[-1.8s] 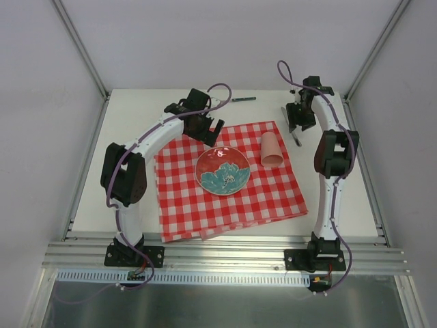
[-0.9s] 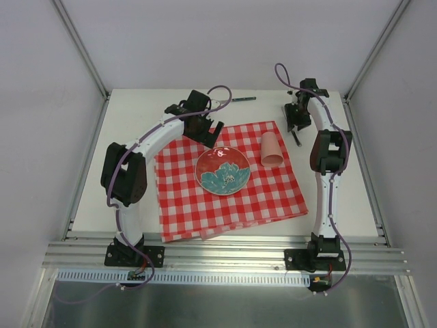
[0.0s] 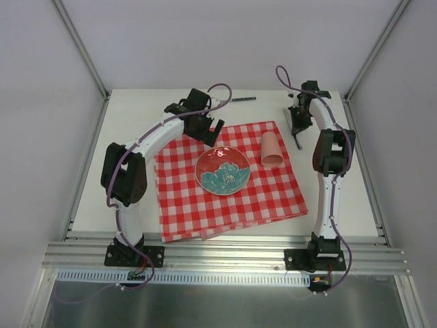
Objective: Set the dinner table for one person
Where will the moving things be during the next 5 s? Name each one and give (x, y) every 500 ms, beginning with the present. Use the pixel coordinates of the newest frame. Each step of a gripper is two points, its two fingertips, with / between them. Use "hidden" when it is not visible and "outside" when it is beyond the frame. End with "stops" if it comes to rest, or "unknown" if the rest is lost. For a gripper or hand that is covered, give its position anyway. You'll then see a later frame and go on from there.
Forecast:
silver table knife: (292, 128) (292, 131) (292, 131) (294, 132) (295, 134) (296, 135) (296, 135) (296, 135) (295, 135) (295, 135) (301, 144)
robot's right gripper: (294, 134)/(294, 134) (299, 133)/(300, 133) (292, 140)/(301, 139) (299, 140)/(299, 140) (299, 142)/(299, 142) (296, 144)/(303, 143) (292, 132)/(299, 131) (288, 134)/(296, 132) (293, 136)/(297, 135) (294, 135)/(294, 135) (300, 141)/(300, 141)

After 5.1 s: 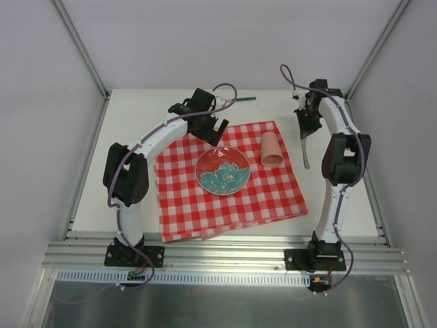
robot's right gripper: (302, 138)/(302, 138) (297, 140)/(307, 138) (299, 134)/(309, 132) (301, 135)/(301, 135) (299, 138)/(308, 136) (303, 140)/(311, 138) (305, 139)/(314, 138) (304, 140)/(312, 140) stops

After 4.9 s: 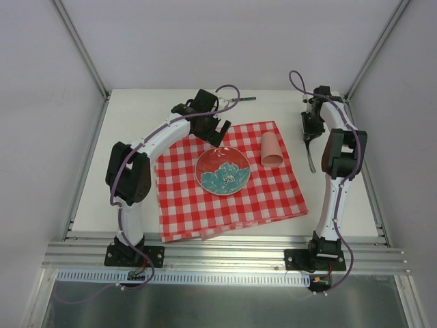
silver table knife: (309, 150) (307, 158) (313, 161) (313, 161) (311, 159) stops
robot's right gripper: (305, 140)/(309, 140) (303, 143)/(307, 143) (306, 156)/(308, 157) (298, 168)/(308, 170) (302, 170)/(309, 171) (309, 171)/(309, 171) (313, 166)/(313, 166) (310, 168)/(317, 168) (311, 169)/(311, 169) (313, 167)/(313, 167) (307, 170)/(315, 171)

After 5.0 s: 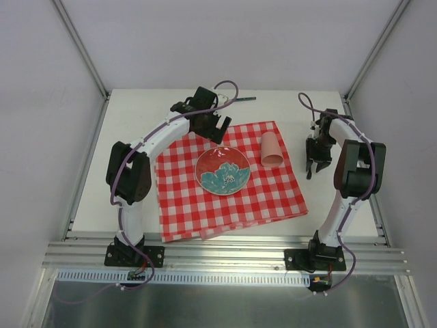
silver table knife: (310, 156) (309, 161) (309, 162) (309, 163) (309, 166) (309, 167) (307, 166) stops
robot's left gripper: (201, 132)/(221, 142) (199, 137)/(219, 147) (201, 134)/(220, 144) (200, 133)/(220, 143) (201, 132)/(221, 142) (201, 130)/(221, 141) (199, 134)/(218, 145) (194, 129)/(214, 141) (193, 123)/(213, 136) (187, 111)/(208, 123) (189, 108)/(210, 119)
robot's right gripper: (307, 170)/(316, 171) (310, 175)/(310, 175) (308, 178)/(312, 178) (307, 164)/(313, 165) (309, 166)/(309, 166) (309, 168)/(310, 168) (308, 167)/(309, 167) stops

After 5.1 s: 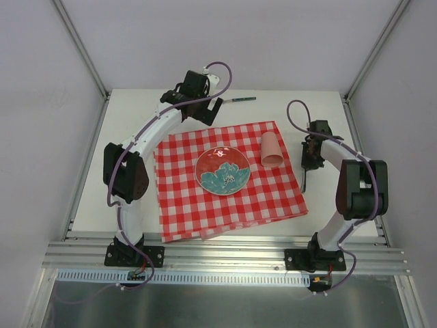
robot's right gripper: (306, 169)/(306, 169) (305, 155)/(310, 156) (302, 175)/(308, 176) (303, 172)/(304, 172) (306, 167)/(308, 167) (304, 171)/(304, 171) (295, 180)/(299, 180) (296, 172)/(299, 172) (296, 168)/(299, 168) stops

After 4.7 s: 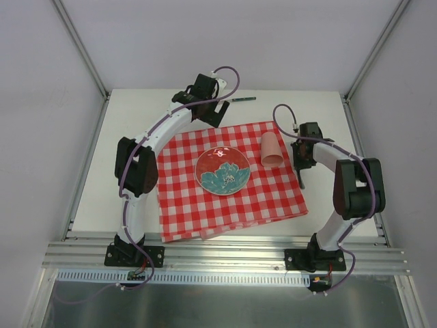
robot's right gripper: (297, 168)/(299, 168) (291, 169)/(306, 169) (296, 169)/(296, 169) (300, 169)/(300, 169) (297, 172)/(304, 172) (299, 173)/(299, 173) (301, 172)/(301, 172) (299, 176)/(306, 175) (303, 174)/(303, 174) stops

